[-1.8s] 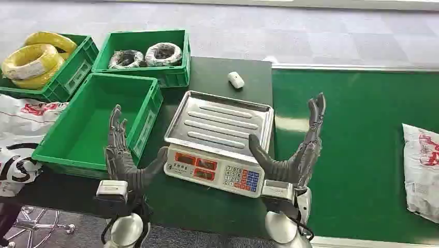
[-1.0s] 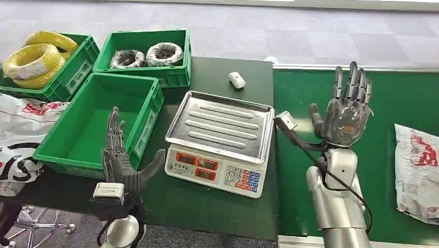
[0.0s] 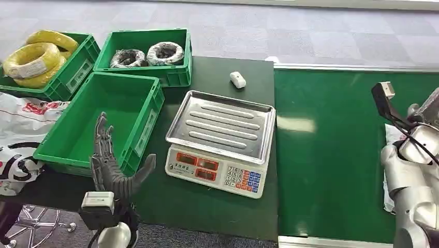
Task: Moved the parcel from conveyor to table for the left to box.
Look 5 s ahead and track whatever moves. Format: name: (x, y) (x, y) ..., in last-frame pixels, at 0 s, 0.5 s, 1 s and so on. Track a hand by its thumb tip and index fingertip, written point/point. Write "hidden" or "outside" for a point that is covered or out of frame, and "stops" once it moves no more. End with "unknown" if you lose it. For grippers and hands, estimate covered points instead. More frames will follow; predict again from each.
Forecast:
white plastic parcel with red print: (420, 176) (414, 175) (408, 175) (402, 175) (396, 175) (390, 175) (383, 175) (377, 175) (369, 176) (361, 177) (348, 144)
left robot hand: (152, 156)/(104, 113) (147, 160)/(98, 117) (146, 161)/(97, 117) (145, 160)/(96, 116) (144, 156)/(95, 112) (144, 150)/(95, 107) (139, 149)/(89, 110) (138, 150)/(88, 111) (139, 147)/(90, 109) (138, 146)/(89, 108) (127, 156)/(73, 119)
right robot hand: (413, 105)/(438, 88) (428, 159)/(438, 143) (426, 177)/(438, 159) (409, 178)/(430, 155) (366, 177)/(386, 146) (321, 184)/(322, 150) (322, 168)/(322, 135) (350, 165)/(356, 134) (364, 175)/(371, 150) (355, 171)/(361, 153) (349, 133)/(352, 117)

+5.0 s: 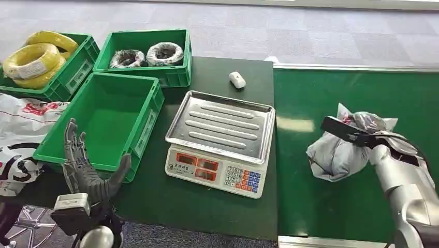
white plastic parcel with red print: (348, 144) (274, 95) (245, 106) (222, 115) (222, 115) (222, 115) (222, 115) (222, 116) (215, 112) (155, 88) (71, 69)
left robot hand: (127, 156)/(73, 119) (145, 151)/(93, 111) (157, 148)/(110, 105) (167, 146)/(124, 101) (167, 121)/(132, 74) (167, 97)/(140, 47) (198, 114)/(190, 73) (220, 130)/(225, 103) (213, 124)/(218, 106) (164, 94)/(167, 74) (89, 70)/(86, 49)
right robot hand: (349, 133)/(352, 117) (272, 81)/(274, 64) (233, 91)/(230, 64) (201, 99)/(193, 64) (231, 83)/(244, 37) (261, 67)/(295, 11) (262, 90)/(299, 36) (256, 116)/(291, 67) (254, 128)/(288, 81) (255, 132)/(288, 86) (255, 139)/(286, 93)

